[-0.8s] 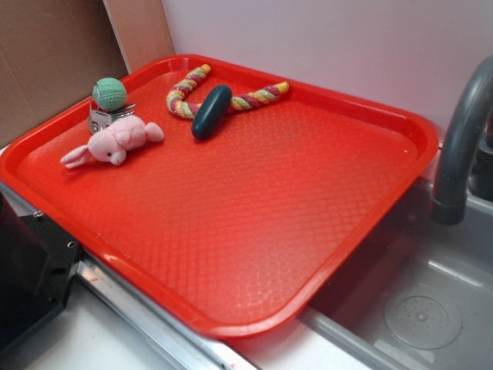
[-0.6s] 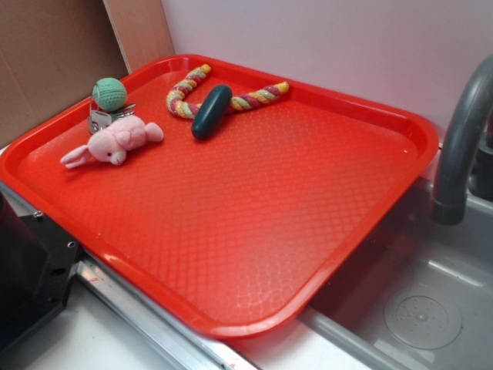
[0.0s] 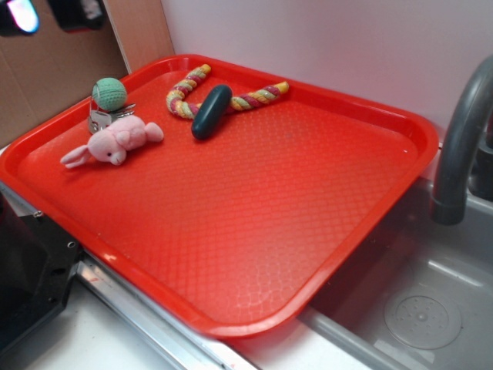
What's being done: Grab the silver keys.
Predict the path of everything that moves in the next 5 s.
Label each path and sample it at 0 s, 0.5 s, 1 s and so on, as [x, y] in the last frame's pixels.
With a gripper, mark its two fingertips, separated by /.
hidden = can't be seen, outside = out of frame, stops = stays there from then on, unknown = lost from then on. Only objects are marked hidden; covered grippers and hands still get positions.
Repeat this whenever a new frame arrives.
robot's right gripper: [32, 37]/[85, 34] [50, 85]/[109, 71] [34, 102]/[94, 91] [44, 117]/[101, 110] [64, 116]/[119, 112] [65, 116]/[119, 112] [72, 124]/[124, 118] [77, 125]/[127, 120] [84, 121]/[128, 116] [89, 121]/[119, 118] [85, 121]/[122, 118]

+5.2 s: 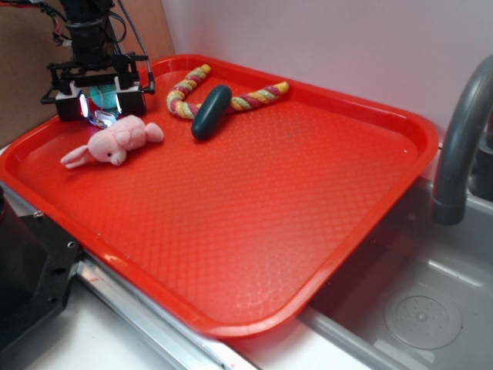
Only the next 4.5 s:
silver keys on a ring: [107, 116] [107, 117] [107, 118] [107, 118] [107, 119] [107, 119] [107, 119] hidden [94, 83] [113, 46]
green textured ball: [106, 94] [106, 94] [106, 94] [106, 93] [107, 92] hidden [177, 62] [177, 62] [181, 62] [181, 63]
pink plush bunny: [116, 141] [116, 141] [116, 142] [116, 142] [116, 142] [116, 142] [116, 142] [117, 146] [119, 173] [123, 171]
robot's right gripper: [81, 121]/[127, 117] [79, 122]/[129, 118] [76, 128]/[127, 124] [76, 131]/[127, 127] [88, 132]/[123, 129] [99, 132]/[116, 131] [100, 133]/[114, 132] [93, 134]/[108, 133] [76, 45]/[92, 45] outside

